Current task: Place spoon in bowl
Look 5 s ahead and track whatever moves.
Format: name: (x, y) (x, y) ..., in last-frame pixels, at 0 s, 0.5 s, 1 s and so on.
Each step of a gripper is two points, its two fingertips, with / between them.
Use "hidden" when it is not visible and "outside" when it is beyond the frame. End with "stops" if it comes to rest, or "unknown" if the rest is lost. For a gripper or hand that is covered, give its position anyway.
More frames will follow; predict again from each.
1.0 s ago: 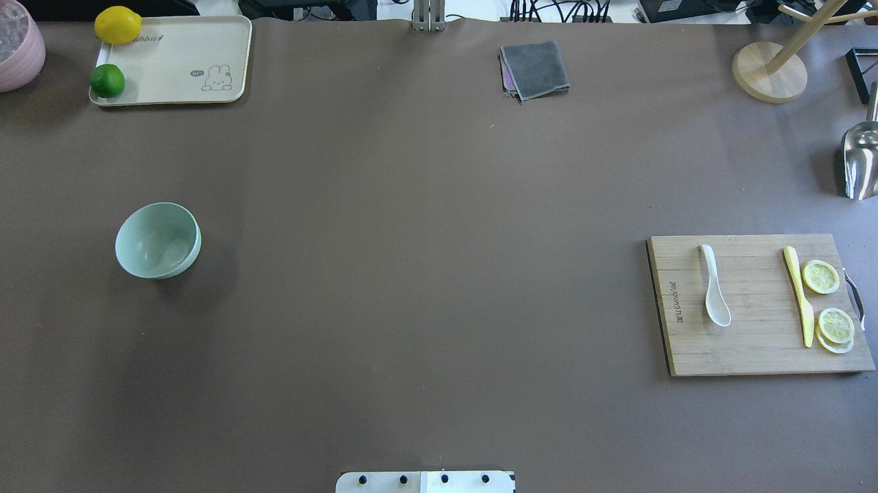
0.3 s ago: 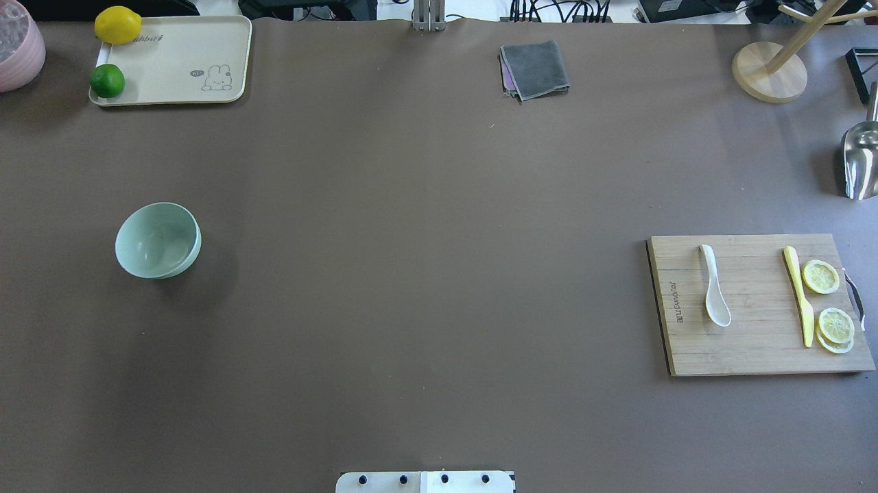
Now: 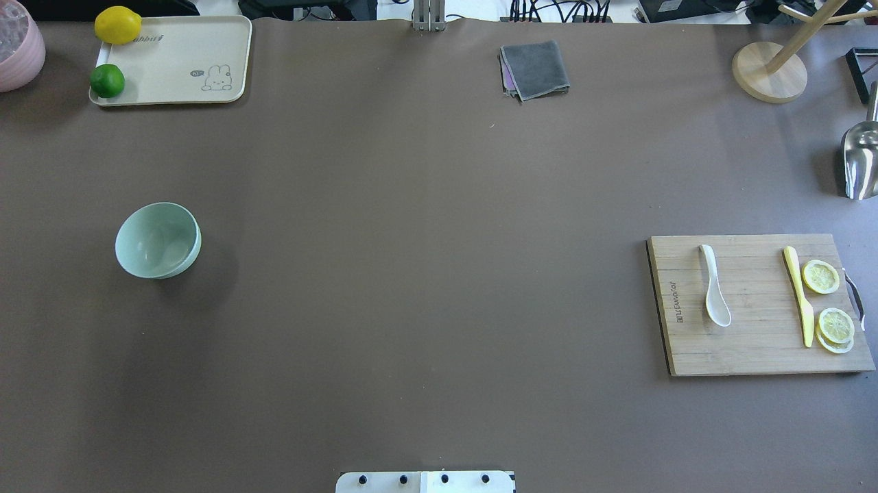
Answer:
light green bowl: (158, 241) (158, 241) (158, 241) (158, 241) (158, 241) (158, 241) (158, 241) (172, 235) (259, 212) (371, 243) (419, 273)
robot's left gripper: outside outside outside outside/(4, 159) (70, 185)/(118, 192) (104, 214)/(146, 223) (113, 225)/(146, 232) (136, 231)/(139, 232) (228, 214)/(230, 214) (334, 244)/(336, 244) (380, 277)/(382, 277)
robot's right gripper: outside outside outside outside (829, 214)/(874, 206) (802, 225)/(847, 218) (796, 232)/(839, 224) (794, 233)/(836, 225) (750, 238)/(785, 236) (705, 262)/(731, 261) (700, 272)/(723, 271)

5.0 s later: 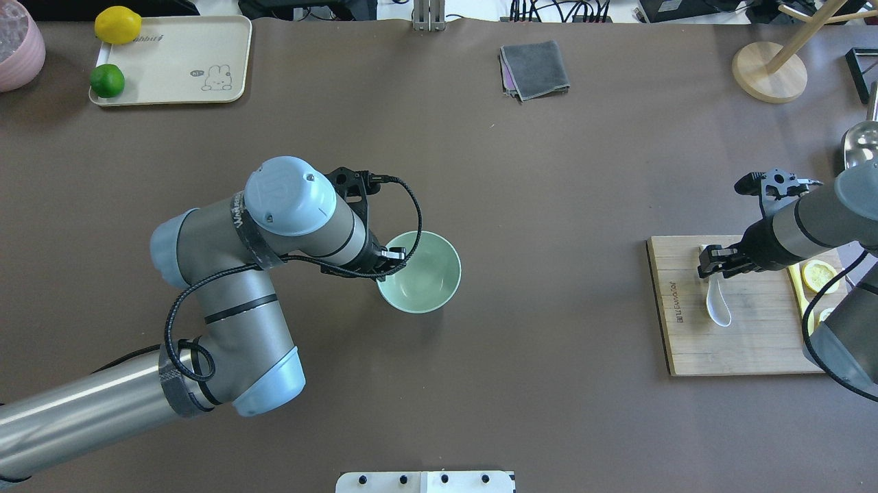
light green bowl: (418, 271) (431, 291) stops
white ceramic spoon: (715, 289) (702, 285) (639, 252) (519, 245) (450, 285) (435, 280) stops
robot's left gripper: (379, 276)/(381, 275) (388, 299)/(404, 299) (363, 302)/(414, 301) (255, 238)/(312, 244) (159, 203)/(213, 216) (137, 196)/(191, 211) (60, 179)/(113, 198) (3, 193)/(59, 209) outside/(15, 200) outside/(8, 201) outside/(5, 200)
robot's right gripper: (700, 272)/(724, 271) (689, 267)/(697, 267) (627, 228)/(635, 229) (518, 218)/(527, 221) (446, 260)/(456, 263) (477, 232)/(517, 244) (632, 196)/(682, 203) (818, 185)/(870, 185) outside outside outside

